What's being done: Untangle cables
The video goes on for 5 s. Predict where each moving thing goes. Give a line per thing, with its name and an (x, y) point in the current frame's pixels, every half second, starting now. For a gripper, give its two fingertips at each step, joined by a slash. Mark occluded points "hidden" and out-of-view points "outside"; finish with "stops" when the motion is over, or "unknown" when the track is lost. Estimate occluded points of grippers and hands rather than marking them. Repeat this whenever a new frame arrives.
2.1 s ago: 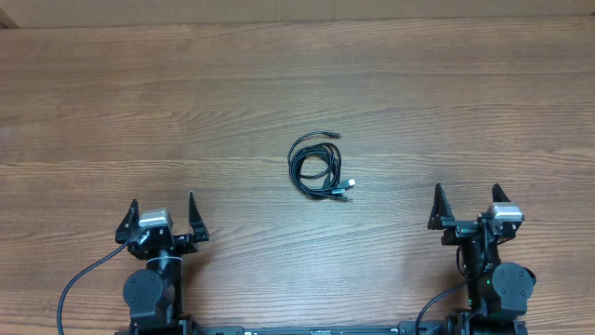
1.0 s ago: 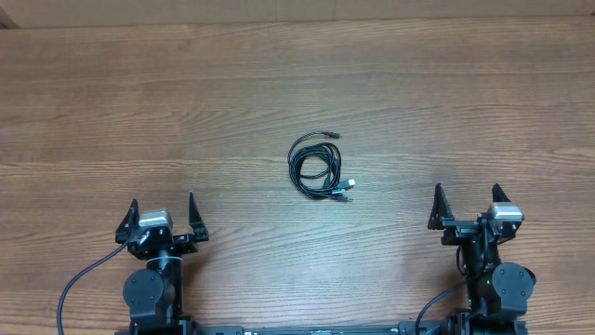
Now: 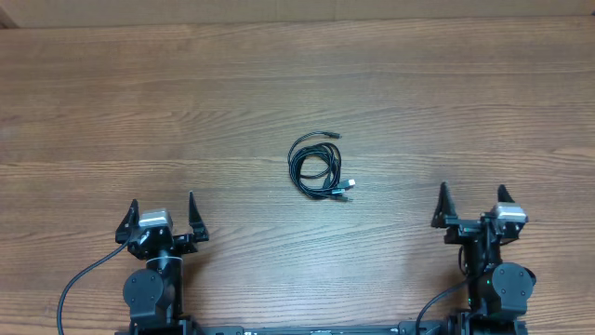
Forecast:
robot's left gripper: (139, 202)/(190, 195) (142, 200)/(193, 195) (144, 192)/(201, 196) (119, 183)/(185, 188) (174, 172)/(231, 205) (182, 195)/(234, 219) (185, 185)/(229, 184) (229, 178)/(266, 174) (243, 170)/(286, 169) (244, 154)/(286, 147) (274, 157)/(308, 155)
robot's right gripper: (445, 185)/(497, 187) (456, 179)/(511, 183) (437, 189)/(492, 180) (461, 179)/(525, 168) (448, 220)/(509, 176) (436, 248)/(490, 191) (440, 241)/(496, 189) (439, 242)/(494, 191) (437, 245)/(490, 196) (435, 248)/(487, 199) (433, 250)/(484, 202)

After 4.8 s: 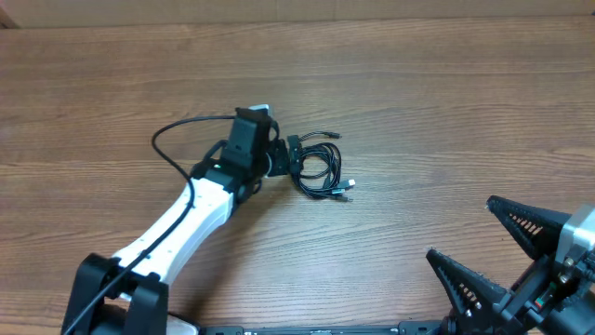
tangled black cables: (318, 169) (318, 169) (318, 169) (318, 169) (318, 169) (319, 169) (322, 165) (327, 157) (342, 162) (362, 176) (371, 184)
robot's left gripper: (261, 154)/(300, 148) (281, 162)/(313, 161) (290, 169)/(329, 173) (277, 164)/(314, 168) (273, 162)/(307, 163) (292, 167)/(297, 167) (297, 171)/(298, 171) (299, 130)/(300, 130) (315, 144)/(316, 145) (344, 160)/(346, 161) (345, 157)/(346, 157)
robot's right gripper: (434, 249)/(486, 199) (432, 253)/(482, 204) (430, 257)/(478, 210) (429, 258)/(476, 212) (429, 259)/(476, 212) (427, 262)/(473, 217) (434, 250)/(487, 210) (433, 216)/(484, 190) (409, 195)/(441, 176) (401, 183)/(417, 176) (377, 182)/(377, 182)

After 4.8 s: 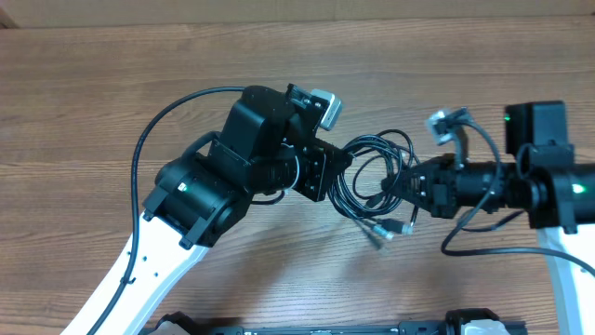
tangled black cables: (374, 184) (365, 182) (357, 180) (347, 179) (323, 178) (299, 177) (291, 170) (302, 154) (313, 138) (313, 119) (306, 122)
robot's left gripper: (347, 158)/(348, 159) (347, 162)/(348, 162) (334, 169)/(335, 170) (315, 178)/(315, 178) (291, 173)/(291, 173) (280, 142)/(281, 142) (288, 122)/(288, 122) (296, 98)/(297, 98) (297, 94)/(297, 94) (294, 66)/(294, 66) (293, 68)/(293, 68)
robot's right gripper: (384, 185)/(385, 184) (375, 170)/(375, 170) (367, 157)/(378, 154) (406, 142)/(406, 142) (374, 145)/(415, 143) (352, 177)/(371, 162) (328, 197)/(339, 166) (332, 188)/(349, 159) (329, 176)/(347, 145) (324, 159)/(332, 141) (318, 159)/(327, 138)

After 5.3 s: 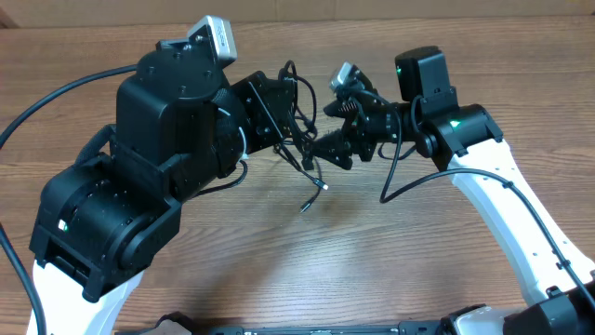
tangled black cables: (301, 133) (302, 126) (302, 118) (267, 155) (219, 207) (242, 190) (270, 168) (287, 165) (289, 171) stops
robot's left gripper: (287, 88)/(288, 88) (294, 77)/(294, 77) (280, 59)/(280, 58) (226, 55)/(227, 55) (154, 76)/(154, 76) (188, 71)/(188, 71) outside (326, 15)/(326, 15) (319, 43)/(318, 46) (267, 66)/(269, 66) (264, 114)/(265, 115)
robot's right gripper: (308, 147)/(324, 113) (302, 137)/(310, 111) (315, 133)/(315, 133) (344, 135)/(344, 134) (371, 124)/(371, 124) (326, 142)/(346, 126) (314, 154)/(328, 138) (317, 148)/(337, 128) (326, 145)/(360, 126) (326, 140)/(362, 123) (330, 130)/(369, 119)

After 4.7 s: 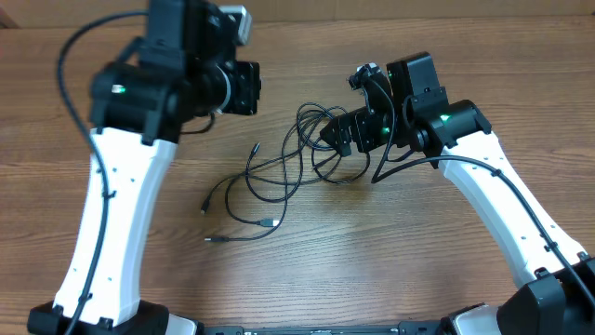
robot's left gripper: (257, 85)/(258, 85) (270, 120)/(276, 120) (272, 136)/(296, 138) (290, 154)/(312, 157) (291, 154)/(311, 157) (292, 127)/(314, 133) (270, 128)/(293, 135) (271, 142)/(294, 148) (285, 152)/(286, 152) (283, 157)/(283, 157) (273, 101)/(273, 101)
robot's right gripper: (325, 135)/(362, 120) (339, 124)/(381, 116) (340, 125)/(382, 119) (338, 127)/(379, 120) stops

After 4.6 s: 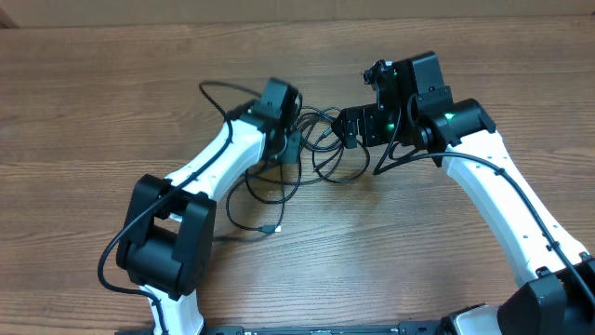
tangled black cables: (289, 170) (287, 161) (286, 151) (285, 145) (288, 155) (292, 163) (300, 164) (315, 131) (330, 137) (336, 141) (338, 143)
robot's left gripper: (283, 149)/(283, 149) (271, 94)/(271, 94) (281, 50)/(282, 50) (285, 52)/(285, 52) (299, 49)/(300, 49) (268, 39)/(268, 39) (244, 37)/(264, 45) (253, 54)/(275, 61) (269, 61)/(292, 69) (304, 81)/(321, 102) (320, 98)/(331, 117)
robot's right gripper: (336, 128)/(377, 120) (336, 128)/(377, 120) (335, 125)/(376, 116) (321, 102)/(350, 91) (329, 101)/(330, 101) (344, 107)/(344, 107) (362, 97)/(362, 97) (363, 49)/(363, 49) (364, 44)/(364, 44) (363, 47)/(363, 47) (374, 38)/(374, 38)

